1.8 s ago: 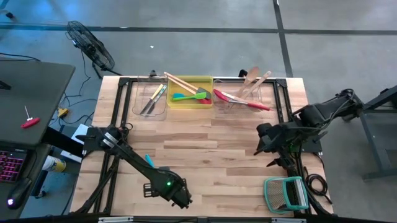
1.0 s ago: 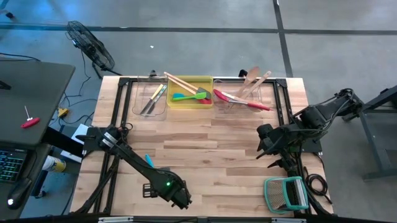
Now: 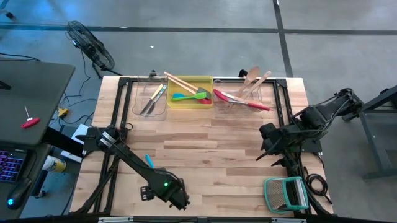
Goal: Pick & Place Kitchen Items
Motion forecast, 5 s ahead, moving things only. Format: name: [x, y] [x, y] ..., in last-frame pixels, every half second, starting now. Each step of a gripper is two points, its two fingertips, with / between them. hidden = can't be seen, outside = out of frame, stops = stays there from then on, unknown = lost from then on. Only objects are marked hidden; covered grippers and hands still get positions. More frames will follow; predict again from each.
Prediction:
robot's left gripper: [155, 194]/[170, 191] [139, 185]/[155, 181] [155, 185]/[169, 181] [154, 188]/[168, 184] [153, 189]/[167, 185] [154, 189]/[166, 186] [152, 188]/[164, 185] [150, 187]/[162, 184] [151, 186]/[162, 183] [152, 184]/[164, 181] [153, 183]/[164, 180]

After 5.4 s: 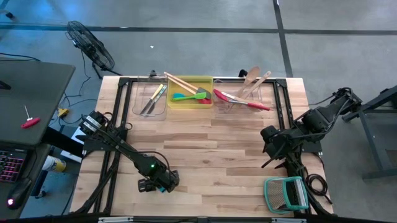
blue silicone spatula: [155, 173] [157, 172] [161, 171] [165, 154] [176, 127] [193, 94] [190, 88] [191, 91] [190, 93] stops
robot's left gripper: [153, 183]/[165, 180] [157, 182]/[163, 181] [161, 179]/[163, 179] [160, 169]/[161, 169] [180, 144]/[182, 145] [185, 111]/[186, 112] [184, 91]/[184, 92] [178, 96]/[178, 97] [174, 93]/[176, 100] [170, 91]/[171, 99] [180, 76]/[180, 76]
robot's right gripper: [274, 168]/[263, 153] [275, 169]/[264, 154] [277, 173]/[266, 159] [279, 177]/[267, 162] [276, 176]/[264, 161] [266, 173]/[256, 157] [256, 167]/[248, 150] [243, 153]/[240, 136] [239, 146]/[238, 129] [241, 146]/[238, 134] [255, 135]/[255, 135]

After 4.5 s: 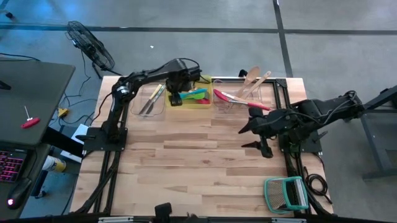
robot's left gripper: [169, 92]/[171, 99] [181, 76]/[181, 76] [152, 77]/[152, 77] [150, 103]/[150, 103] [151, 122]/[151, 122] [158, 126]/[158, 126] stops
robot's right gripper: [240, 147]/[238, 133] [252, 137]/[252, 137] [285, 124]/[285, 124] [262, 139]/[262, 139] [256, 141]/[256, 141] [252, 136]/[252, 136] stops

